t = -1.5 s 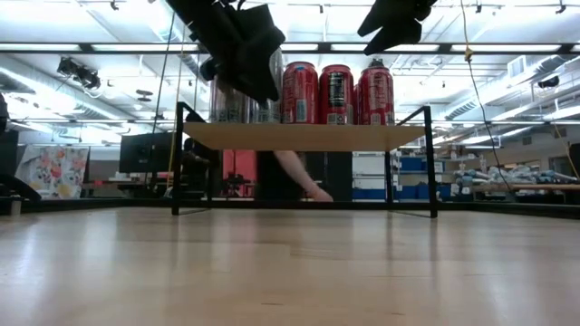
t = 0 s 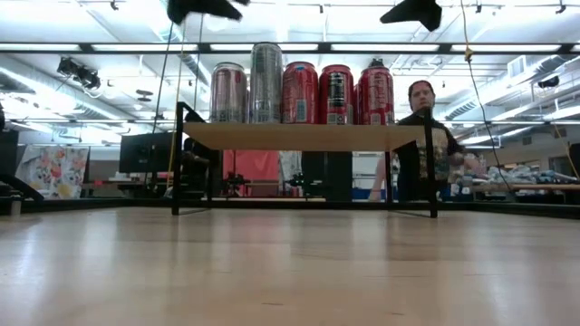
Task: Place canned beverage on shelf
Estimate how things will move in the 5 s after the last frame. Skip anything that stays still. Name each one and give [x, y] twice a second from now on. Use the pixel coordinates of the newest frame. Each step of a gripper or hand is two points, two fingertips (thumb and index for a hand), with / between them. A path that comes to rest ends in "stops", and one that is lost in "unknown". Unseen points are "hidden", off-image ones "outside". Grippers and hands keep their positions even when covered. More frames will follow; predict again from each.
hand on the left: [377, 201]/[371, 206] [396, 200]/[393, 207] [396, 201]/[391, 207] [488, 159]/[486, 165] [578, 98]/[578, 102] outside outside outside outside outside outside
hand on the right: [478, 161]/[483, 172] [476, 169]/[480, 179] [490, 183]/[496, 191] [546, 163]/[556, 172] outside outside outside outside outside outside outside
robot's left gripper: [242, 23]/[249, 10] outside [164, 22]/[164, 19] [149, 40]/[149, 40] [149, 76]/[149, 76] [148, 93]/[148, 93] [142, 115]/[142, 115] stops
robot's right gripper: outside/[378, 22] outside/[406, 11] [437, 8]/[435, 26] [439, 40]/[438, 52] [441, 73]/[441, 79] [440, 94]/[440, 96] stops

